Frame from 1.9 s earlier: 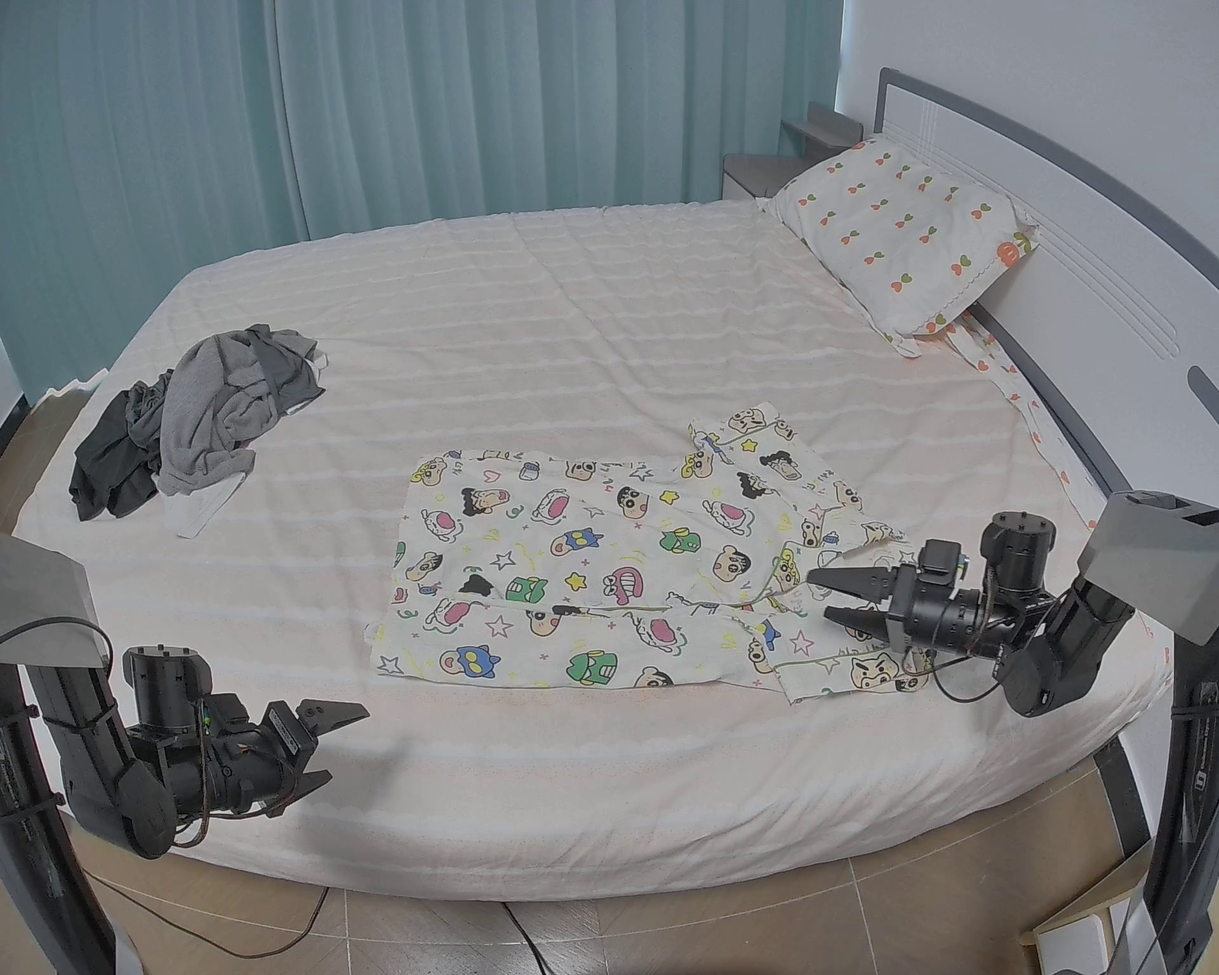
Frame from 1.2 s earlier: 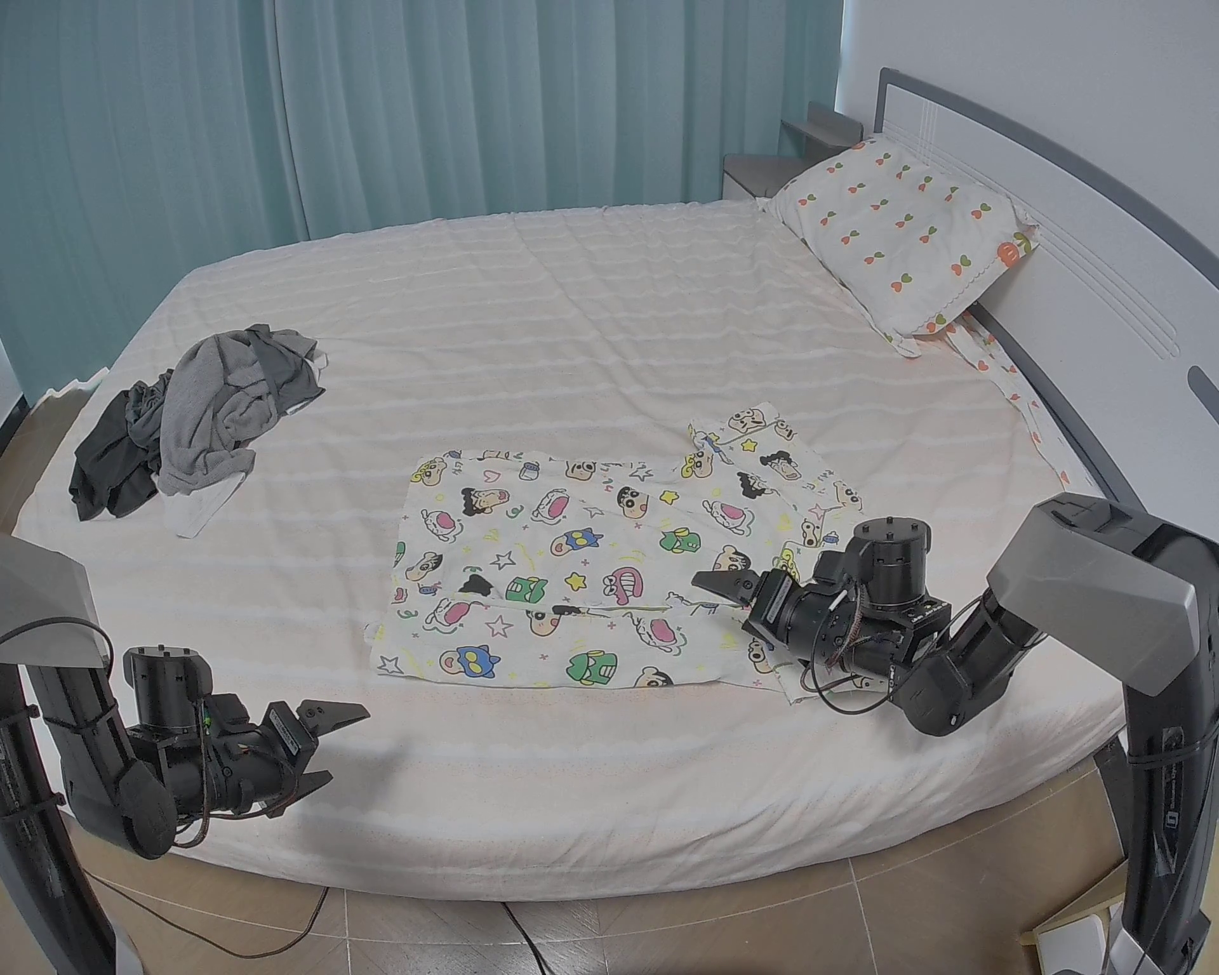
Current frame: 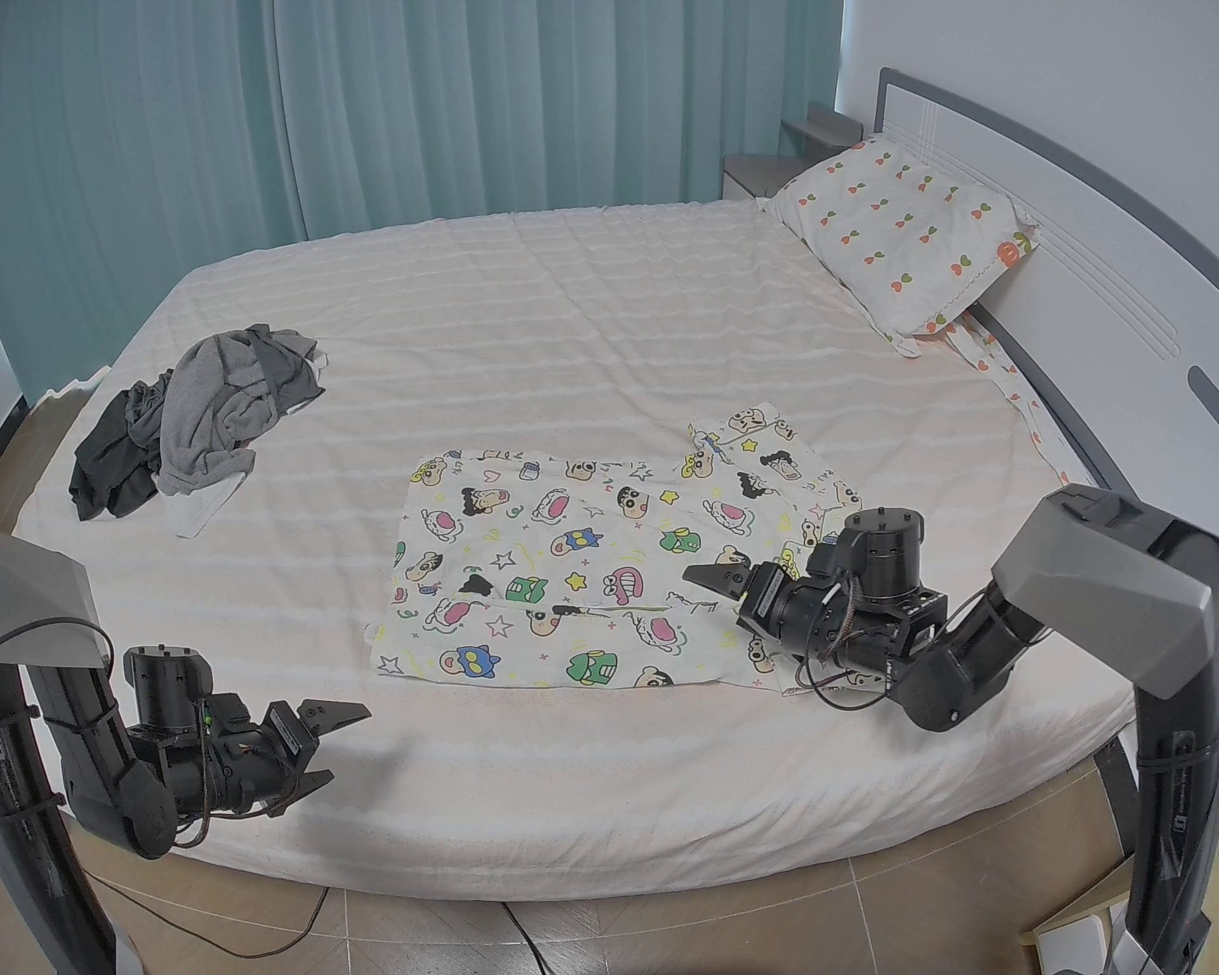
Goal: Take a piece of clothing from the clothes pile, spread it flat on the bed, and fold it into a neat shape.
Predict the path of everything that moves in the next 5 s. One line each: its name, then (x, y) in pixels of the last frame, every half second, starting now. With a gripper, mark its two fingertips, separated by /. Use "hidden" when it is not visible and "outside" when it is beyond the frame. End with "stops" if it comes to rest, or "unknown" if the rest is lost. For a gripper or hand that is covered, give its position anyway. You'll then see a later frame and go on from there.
white cartoon-print pajama shirt: (642, 571) (642, 575) (646, 627) (647, 652) (648, 678) stops
robot's left gripper: (330, 772)/(364, 711) (325, 753)/(356, 692) (312, 741)/(349, 690) (313, 748)/(351, 699) (313, 719)/(363, 691) (356, 717)/(418, 703) (375, 695)/(438, 687) (374, 713)/(436, 707) (395, 717)/(404, 716) (376, 738)/(378, 738) (364, 714)/(367, 714)
robot's right gripper: (693, 574)/(744, 621) (875, 541)/(904, 595) (965, 538)/(979, 588) (969, 540)/(982, 590) (968, 542)/(981, 592) (967, 548)/(979, 597) (965, 550)/(978, 600) (963, 555)/(976, 603) (959, 562)/(974, 609) stops

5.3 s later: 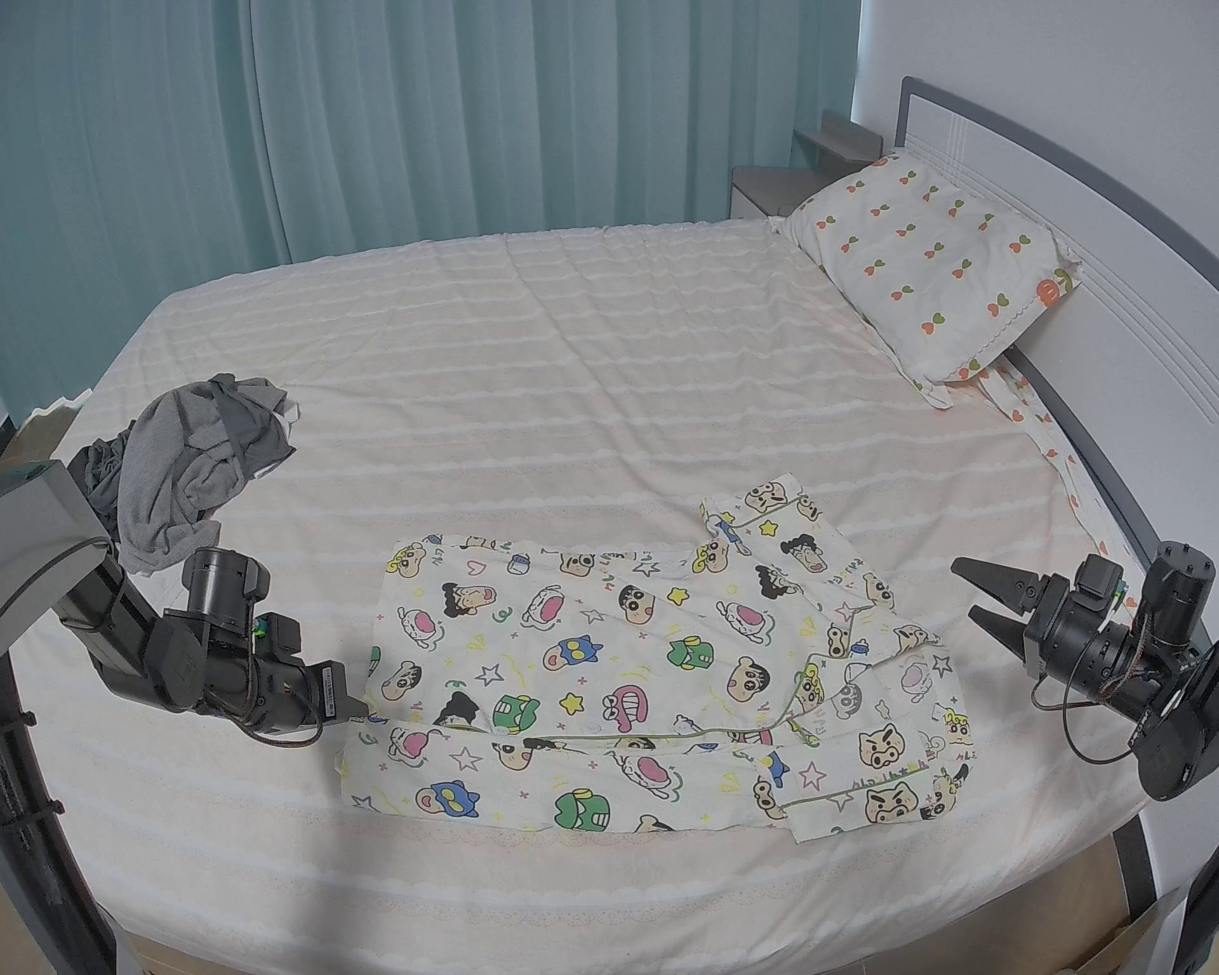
robot's left gripper: (362, 712)/(365, 711) (362, 717)/(365, 716) (362, 718)/(365, 717) (363, 721)/(366, 721) (364, 722)/(367, 722) (363, 727)/(366, 726) (366, 721)/(369, 720) (370, 712)/(373, 711) (318, 718)/(379, 690) (293, 680)/(342, 630) (306, 637)/(361, 591)
robot's right gripper: (959, 564)/(975, 611) (951, 640)/(987, 657) (917, 702)/(945, 698) (879, 731)/(906, 721) (882, 737)/(885, 736) (906, 711)/(907, 710) (892, 699)/(893, 698) (888, 697)/(896, 693) (896, 693)/(920, 682) (932, 649)/(948, 658) (934, 649)/(950, 657)

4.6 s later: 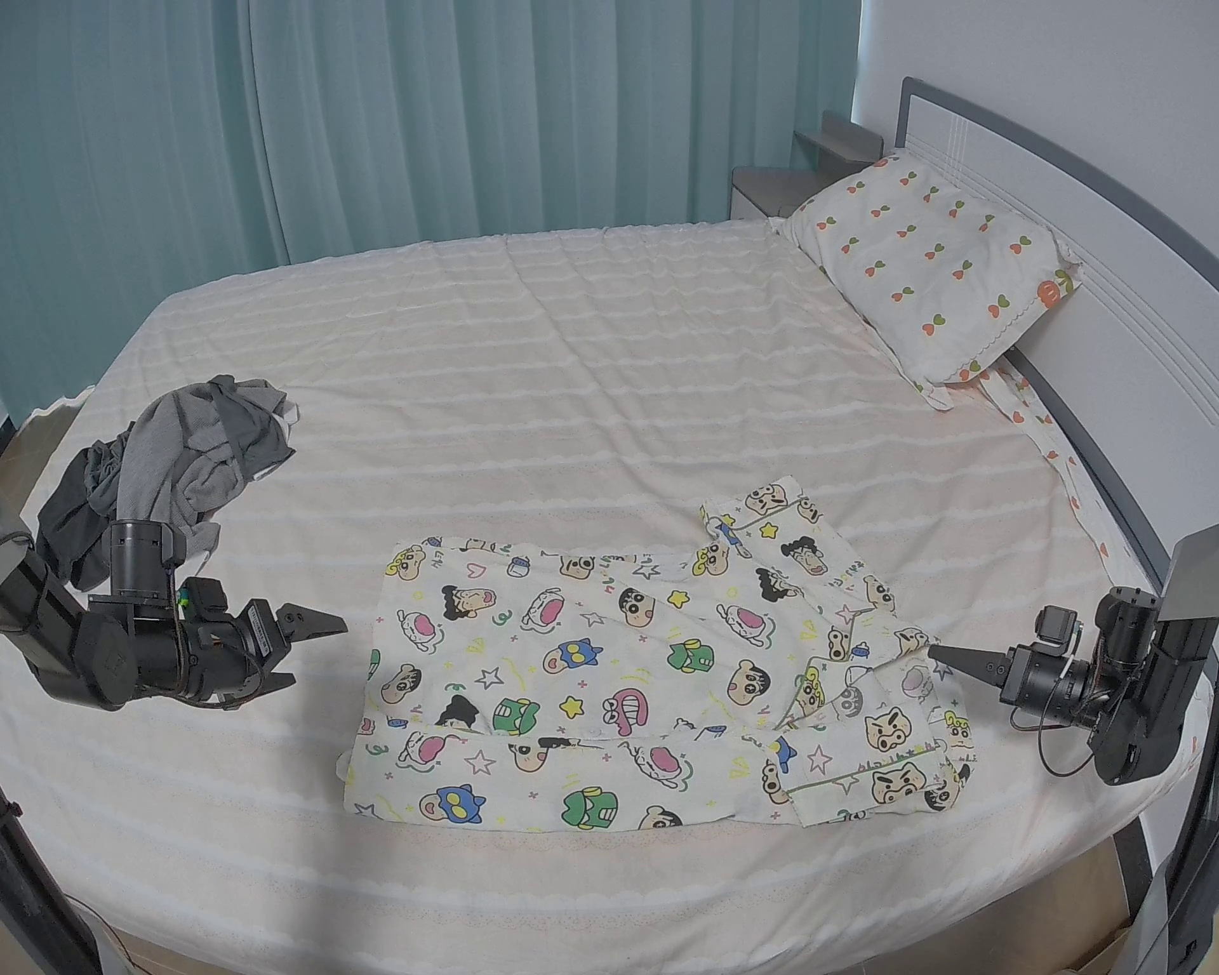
white cartoon-print pajama shirt: (648, 682) (648, 691) (648, 701) (648, 710) stops
robot's left gripper: (293, 677)/(342, 627) (313, 632)/(370, 587) (360, 621)/(422, 589) (377, 609)/(441, 579) (392, 595)/(446, 570) (404, 581)/(407, 579) (384, 568)/(387, 567) (376, 592)/(379, 590) (379, 594)/(382, 592) (380, 594)/(383, 593) (371, 587)/(374, 585)
robot's right gripper: (933, 649)/(949, 658) (934, 650)/(950, 657) (932, 659)/(949, 663) (931, 660)/(949, 664) (929, 661)/(946, 665) (929, 589)/(942, 612) (899, 496)/(924, 537) (828, 513)/(862, 548) (805, 530)/(843, 560) (798, 555)/(804, 559) (825, 536)/(827, 537)

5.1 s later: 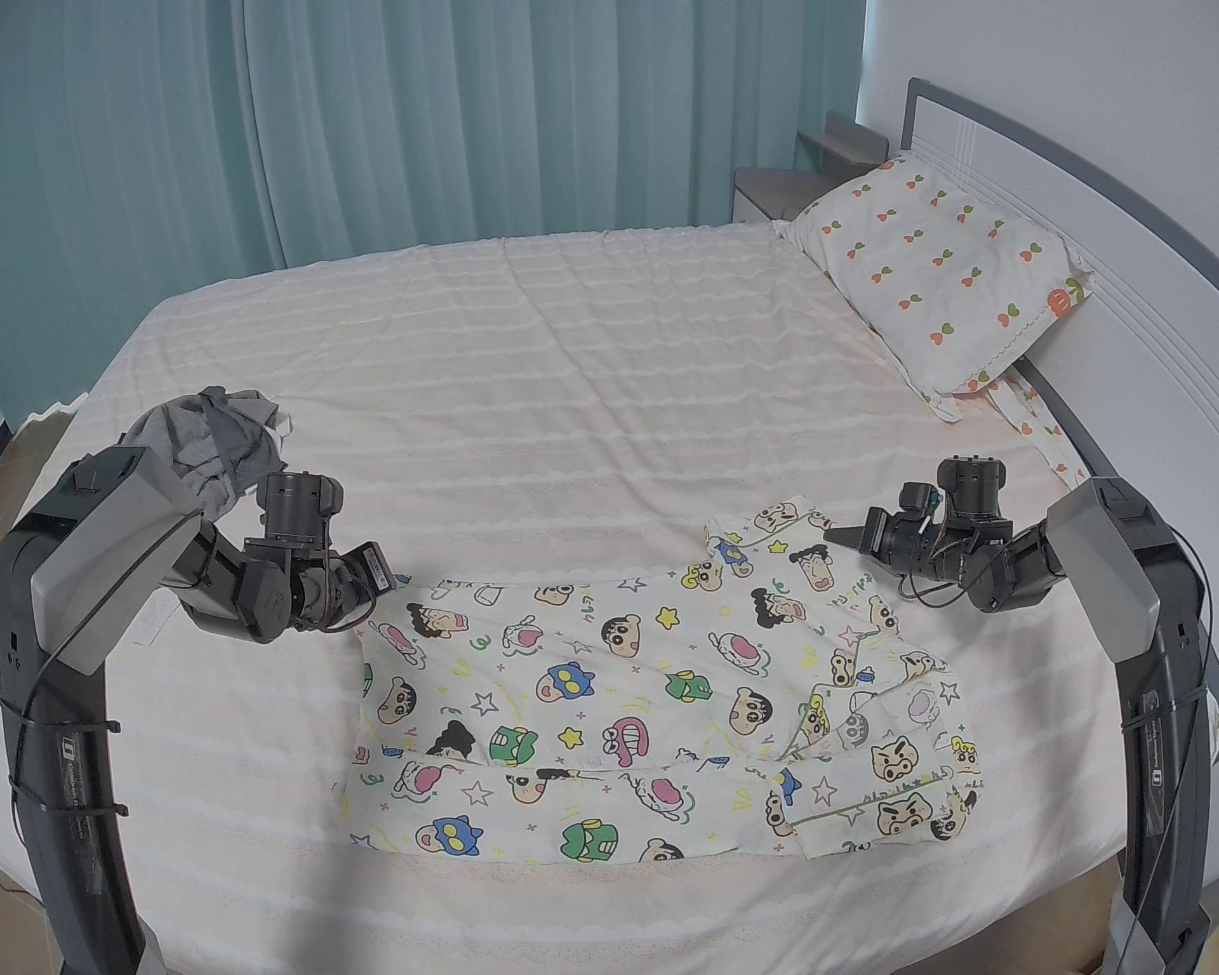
white cartoon-print pajama shirt: (646, 712) (646, 712) (646, 712) (647, 712) (648, 712) (649, 717) (651, 727) (652, 735) (653, 742) stops
robot's left gripper: (369, 584)/(372, 582) (370, 574)/(373, 573) (373, 576)/(376, 575) (374, 582)/(377, 580) (369, 580)/(373, 579) (365, 586)/(368, 585) (356, 601)/(360, 600) (356, 633)/(359, 632) (367, 680)/(371, 679) (369, 716)/(372, 715) (374, 748)/(377, 747)
robot's right gripper: (831, 532)/(833, 533) (824, 546)/(827, 548) (783, 548)/(820, 570) (791, 559)/(793, 560) (812, 557)/(814, 558) (825, 556)/(826, 557) (849, 579)/(849, 580) (860, 620)/(861, 621) (867, 672)/(868, 672) (874, 701)/(875, 701) (873, 730)/(874, 730)

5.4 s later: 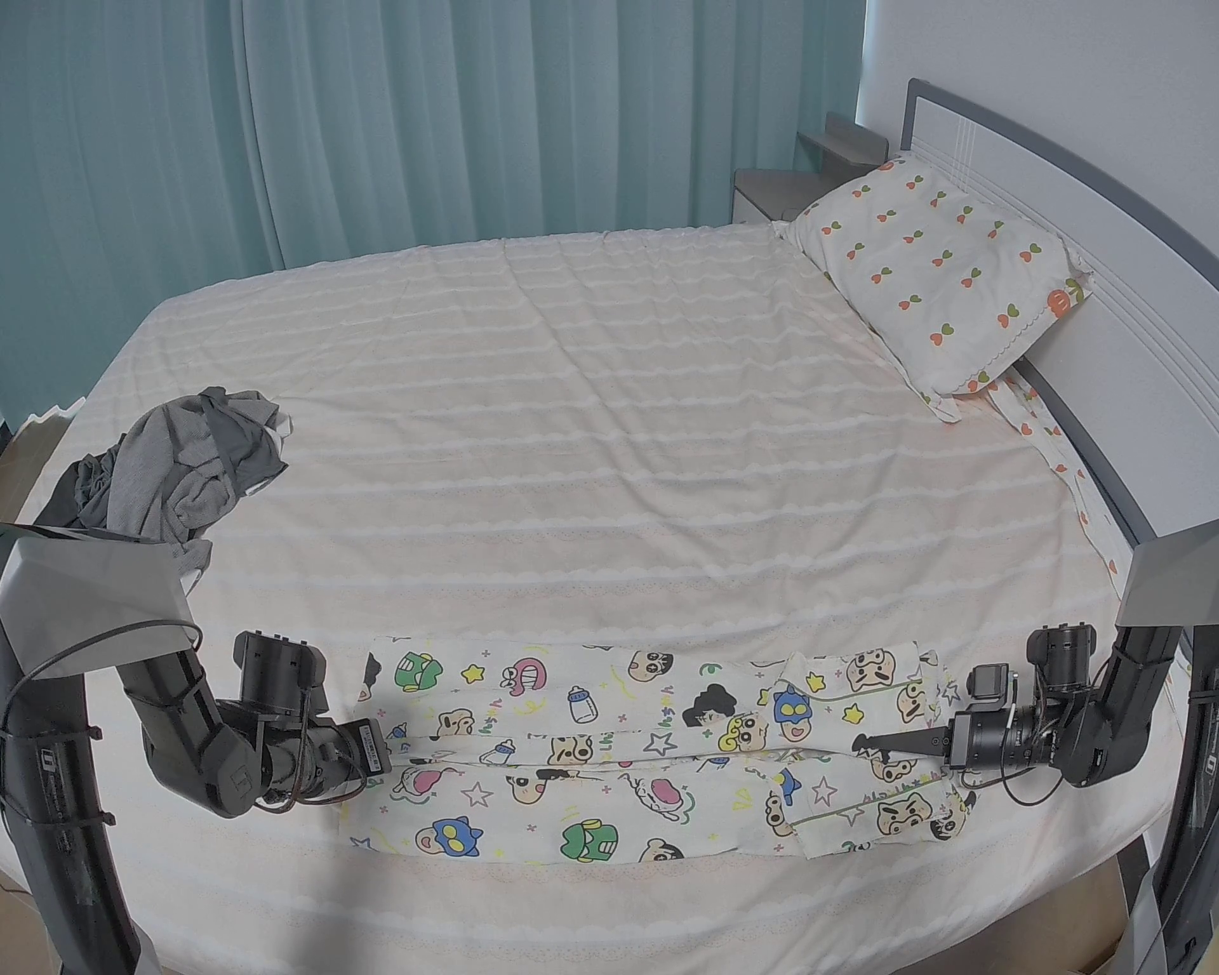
robot's left gripper: (376, 752)/(379, 751) (360, 759)/(402, 750) (330, 749)/(401, 730) (286, 745)/(359, 737) (290, 725)/(355, 696) (340, 718)/(402, 679) (365, 737)/(424, 695) (385, 722)/(393, 716) (369, 707)/(371, 706) (374, 700)/(378, 698) (325, 720)/(395, 696)
robot's right gripper: (875, 741)/(876, 741) (870, 745)/(878, 746) (877, 728)/(892, 728) (885, 723)/(899, 723) (893, 724)/(904, 720) (949, 702)/(949, 705) (949, 706)/(949, 710) (949, 708)/(949, 709) (946, 719)/(945, 716) (946, 711)/(945, 709) (946, 706)/(944, 703)

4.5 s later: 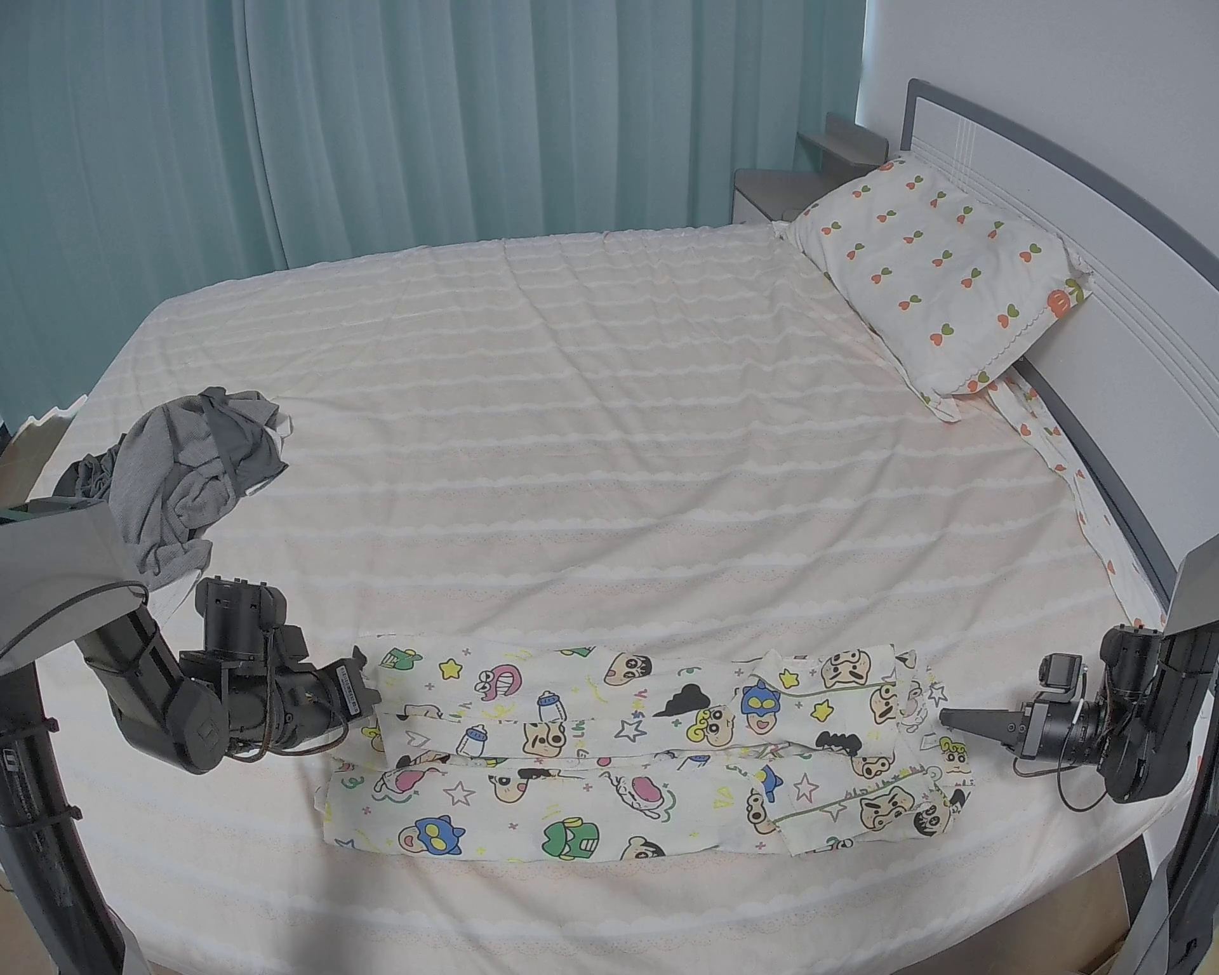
robot's left gripper: (374, 700)/(378, 698) (325, 720)/(395, 696) (325, 732)/(386, 687) (329, 730)/(363, 652) (343, 723)/(373, 643) (347, 719)/(376, 641) (357, 688)/(358, 685) (353, 690)/(354, 687) (355, 687)/(356, 684) (356, 687)/(357, 684) (352, 699)/(354, 696)
robot's right gripper: (946, 711)/(945, 709) (946, 706)/(944, 703) (941, 714)/(940, 709) (936, 729)/(936, 720) stops

